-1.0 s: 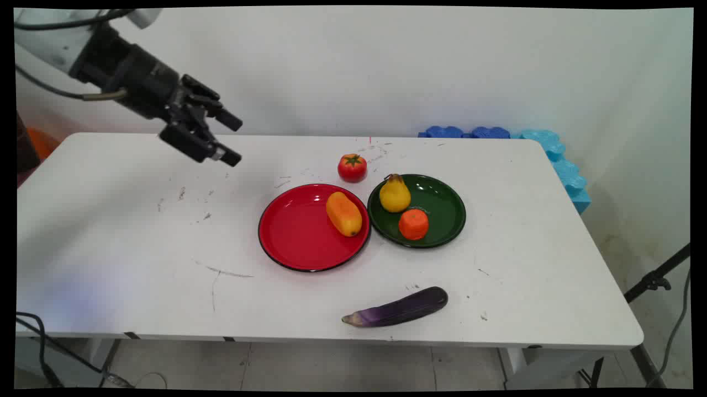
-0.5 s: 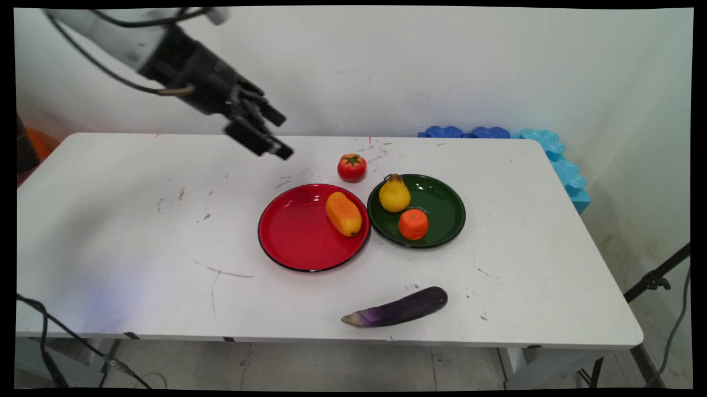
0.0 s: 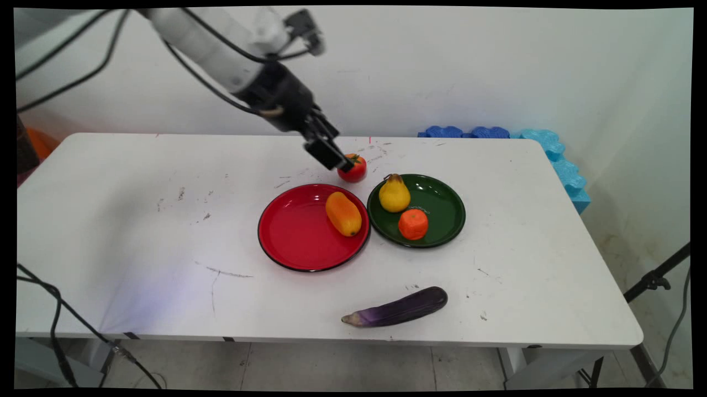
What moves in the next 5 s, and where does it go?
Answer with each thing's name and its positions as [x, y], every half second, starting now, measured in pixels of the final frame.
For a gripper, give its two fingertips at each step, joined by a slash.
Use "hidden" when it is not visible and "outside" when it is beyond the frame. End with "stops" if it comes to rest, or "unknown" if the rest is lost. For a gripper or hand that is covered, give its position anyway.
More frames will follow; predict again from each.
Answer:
small orange fruit: [413, 224] [413, 224] [413, 224] [413, 224] [414, 225] [415, 225] [417, 211] [416, 200] [391, 225] [373, 251] [372, 263]
black robot gripper: [349, 167]/[335, 136] [377, 194]/[365, 160] [402, 219]/[393, 185] [415, 231]/[407, 198] [417, 232]/[410, 207] [419, 232]/[413, 214] [422, 217]/[415, 199] [422, 206]/[415, 187] [395, 233]/[390, 213] [375, 261]/[372, 239] [373, 273]/[372, 251]

